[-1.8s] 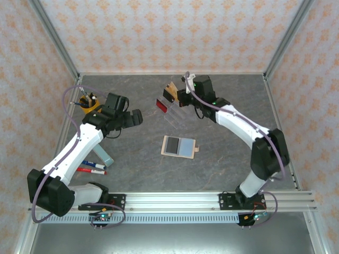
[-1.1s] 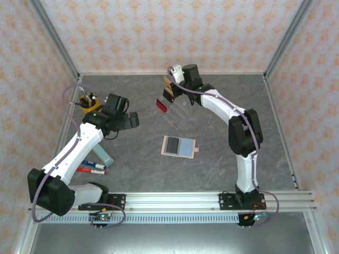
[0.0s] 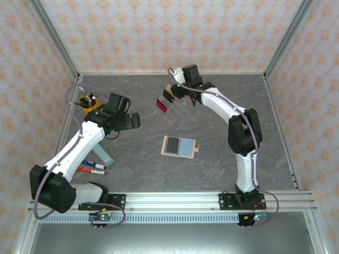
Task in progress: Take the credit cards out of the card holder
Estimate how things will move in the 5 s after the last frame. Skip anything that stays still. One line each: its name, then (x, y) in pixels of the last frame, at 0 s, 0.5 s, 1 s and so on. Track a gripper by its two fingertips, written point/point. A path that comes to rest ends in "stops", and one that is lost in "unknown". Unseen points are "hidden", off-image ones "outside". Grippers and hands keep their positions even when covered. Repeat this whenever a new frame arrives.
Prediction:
robot's left gripper: (115, 124)/(135, 121) (124, 124)/(143, 120) (141, 133)/(159, 129) (152, 140)/(167, 134) (161, 141)/(166, 139) (164, 144)/(165, 144) (165, 144)/(165, 143) stops
robot's right gripper: (173, 89)/(176, 87) (183, 105)/(193, 105) (181, 135)/(189, 139) (176, 138)/(181, 142) (175, 139)/(180, 143) (176, 140)/(179, 142) (176, 141)/(178, 142) (175, 140)/(178, 141) (176, 139)/(178, 141) (176, 142)/(178, 143) (176, 142)/(178, 143)

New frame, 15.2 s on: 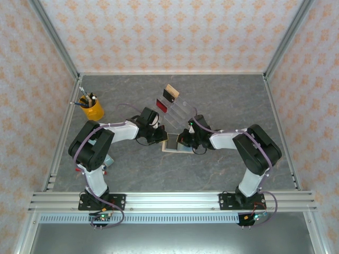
robot's right gripper: (177, 141)/(177, 141) (178, 141)/(178, 141) (176, 140)/(180, 142) (175, 140)/(179, 141) (177, 141)/(179, 141) (177, 140)/(178, 141) (177, 140)/(178, 141) (177, 141)/(178, 141) (177, 141)/(177, 141) (178, 139)/(181, 140) (181, 136)/(184, 138)

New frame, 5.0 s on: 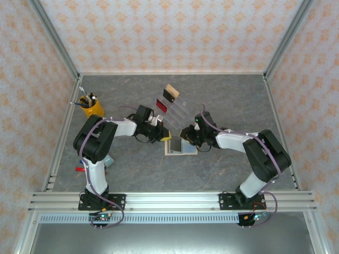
beige card holder: (181, 146) (181, 145) (182, 144) (181, 139) (180, 135) (179, 133) (179, 132) (179, 135) (179, 141) (178, 143) (177, 143)
black credit card: (176, 144) (177, 144) (179, 141) (178, 136) (177, 133) (177, 130) (176, 130) (175, 132) (174, 138) (172, 142) (171, 142)
robot's left gripper: (171, 138)/(171, 138) (171, 139)/(174, 137) (176, 139)/(176, 139) (176, 132)/(176, 132) (175, 130)/(175, 130) (174, 128)/(174, 128) (174, 126)/(174, 126) (173, 129)/(174, 128) (172, 136)/(172, 136) (166, 141)/(169, 138) (165, 142)/(167, 141)
robot's right gripper: (181, 136)/(184, 138) (181, 141)/(183, 142) (183, 139)/(185, 141) (182, 132)/(183, 134) (182, 131)/(182, 132) (182, 129)/(182, 129) (181, 127)/(181, 127) (183, 130)/(183, 130) (184, 137)/(185, 137) (179, 139)/(180, 140) (177, 141)/(178, 142)

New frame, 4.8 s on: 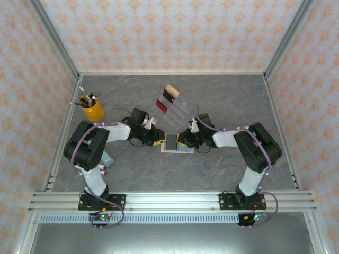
black credit card: (171, 142) (171, 142) (171, 142) (171, 142) (172, 142) (174, 142) (177, 142) (176, 142) (176, 141) (176, 141) (189, 138)
robot's left gripper: (163, 142)/(166, 140) (166, 140)/(167, 139) (165, 142)/(167, 141) (166, 141)/(167, 141) (166, 140)/(167, 140) (166, 141)/(167, 140) (165, 140)/(166, 139) (172, 140)/(173, 139) (170, 141)/(171, 140) (170, 141)/(172, 140) (162, 137)/(170, 133)
robot's right gripper: (177, 141)/(179, 142) (176, 140)/(178, 142) (176, 140)/(178, 142) (176, 140)/(178, 142) (177, 141)/(177, 141) (181, 141)/(181, 141) (184, 142)/(184, 142) (180, 140)/(183, 142) (179, 139)/(182, 141) (181, 140)/(181, 140) (192, 136)/(192, 136)

